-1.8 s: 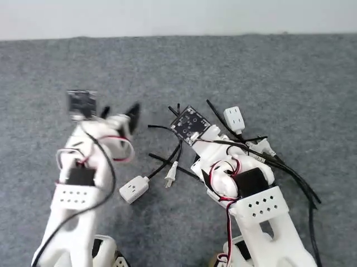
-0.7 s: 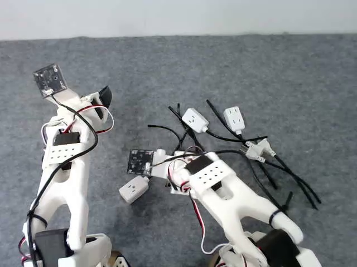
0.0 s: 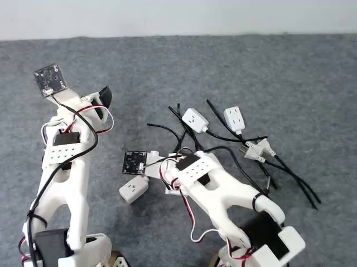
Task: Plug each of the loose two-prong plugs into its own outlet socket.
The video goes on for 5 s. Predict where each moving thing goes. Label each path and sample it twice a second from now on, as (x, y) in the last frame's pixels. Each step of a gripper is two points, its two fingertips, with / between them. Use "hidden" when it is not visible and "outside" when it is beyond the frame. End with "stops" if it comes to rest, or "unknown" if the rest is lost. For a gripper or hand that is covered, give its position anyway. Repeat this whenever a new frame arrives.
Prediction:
white two-prong plug with black cord: (172, 157) (168, 163) (164, 169) (163, 172) (163, 172) (163, 173) (165, 174) (167, 174) (179, 161) (207, 132) (223, 117)
left gripper: (81, 97)/(108, 86) (82, 97)/(108, 86) (82, 97)/(109, 86) (71, 97)/(97, 85) (54, 96)/(78, 83) (36, 96)/(59, 80) (29, 95)/(51, 79) (29, 95)/(51, 78) (35, 95)/(58, 80) (61, 96)/(86, 85) (101, 99)/(130, 100)
right gripper: (167, 182)/(170, 166) (165, 183)/(167, 169) (163, 184)/(165, 173) (162, 185)/(163, 176) (162, 187)/(161, 178) (162, 189)/(160, 180) (162, 190)/(159, 182) (163, 189)/(160, 181) (170, 178)/(168, 170) (184, 150)/(186, 143) (192, 128)/(198, 121)

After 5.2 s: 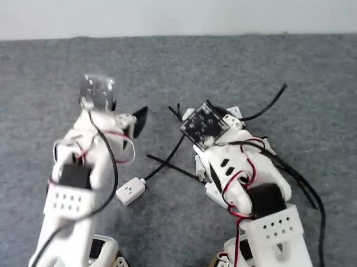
white two-prong plug with black cord: (227, 115) (224, 116) (219, 124) (215, 127) (212, 131) (208, 135) (208, 143) (213, 153) (219, 165) (222, 168) (222, 168)
left gripper: (116, 100)/(148, 106) (148, 115)/(178, 132) (153, 118)/(182, 138) (145, 125)/(178, 145) (147, 129)/(179, 151) (147, 126)/(179, 147) (149, 123)/(180, 142) (152, 120)/(184, 140) (155, 120)/(186, 138) (155, 123)/(184, 138) (151, 122)/(181, 136)
right gripper: (194, 122)/(201, 114) (190, 122)/(197, 114) (186, 130)/(197, 119) (181, 135)/(193, 123) (179, 138)/(190, 127) (176, 143)/(185, 131) (176, 147)/(185, 135) (178, 151)/(187, 140) (181, 152)/(189, 143) stops

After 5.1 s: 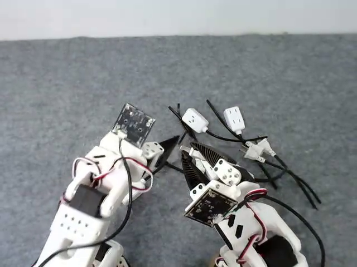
white two-prong plug with black cord: (222, 168) (222, 168) (227, 174) (240, 185) (252, 184) (259, 173) (253, 165) (244, 159) (235, 152) (230, 149) (225, 146)
left gripper: (151, 122)/(180, 135) (150, 126)/(182, 146) (137, 118)/(170, 133) (104, 98)/(137, 100) (89, 92)/(119, 88) stops
right gripper: (182, 151)/(190, 142) (182, 150)/(190, 142) (185, 157)/(192, 150) (196, 174)/(200, 167) (211, 179)/(215, 172) (222, 174)/(225, 166) (221, 171)/(224, 163) (218, 170)/(220, 162) (215, 169)/(217, 160) (214, 168)/(215, 159) (212, 167)/(215, 158)

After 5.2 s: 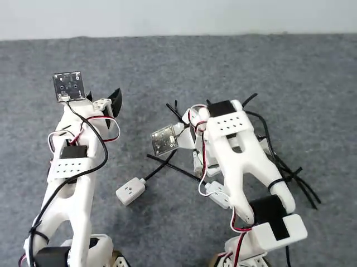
white two-prong plug with black cord: (223, 145) (223, 149) (216, 158) (216, 157) (216, 159) (216, 160) stops
right gripper: (212, 167)/(215, 158) (213, 169)/(215, 160) (214, 176)/(212, 166) (215, 175)/(213, 166) (219, 178)/(215, 167) (220, 179)/(215, 167) (221, 180)/(214, 167) (224, 183)/(214, 167) (223, 183)/(212, 166) (222, 181)/(211, 164) (223, 171)/(216, 153)

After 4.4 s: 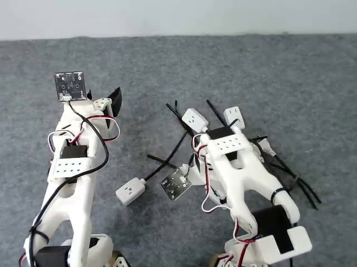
left gripper: (90, 89)/(120, 86) (90, 89)/(120, 86) (90, 89)/(120, 86) (90, 89)/(120, 86) (94, 92)/(123, 90) (99, 96)/(130, 97) (104, 111)/(137, 117) (108, 135)/(139, 143) (111, 151)/(140, 160) (112, 154)/(140, 164) (111, 156)/(139, 167)
right gripper: (221, 183)/(210, 166) (222, 173)/(215, 155) (223, 164)/(220, 144) (224, 154)/(224, 133) (227, 124)/(241, 108) (227, 105)/(249, 92) (225, 113)/(251, 101) (223, 144)/(248, 133) (219, 163)/(245, 154) (214, 168)/(238, 157) (210, 171)/(234, 160)

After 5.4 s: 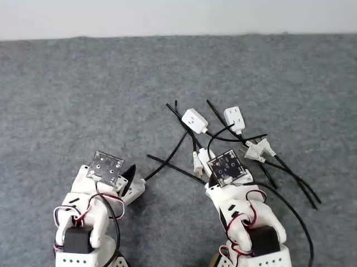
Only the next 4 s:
white two-prong plug with black cord: (217, 164) (217, 164) (217, 164) (214, 164) (213, 151) (211, 135) (193, 118) (177, 95) (147, 76)
left gripper: (106, 156)/(136, 164) (98, 149)/(126, 154) (102, 155)/(128, 161) (103, 157)/(128, 162) (104, 157)/(130, 164) (106, 157)/(132, 165) (108, 151)/(137, 163) (117, 143)/(145, 158) (129, 128)/(150, 145)
right gripper: (213, 172)/(236, 161) (215, 171)/(237, 161) (215, 176)/(234, 166) (214, 177)/(225, 171) (211, 166)/(220, 160) (208, 151)/(216, 145) (190, 134)/(198, 129) (171, 109)/(180, 105) (145, 89)/(154, 83)

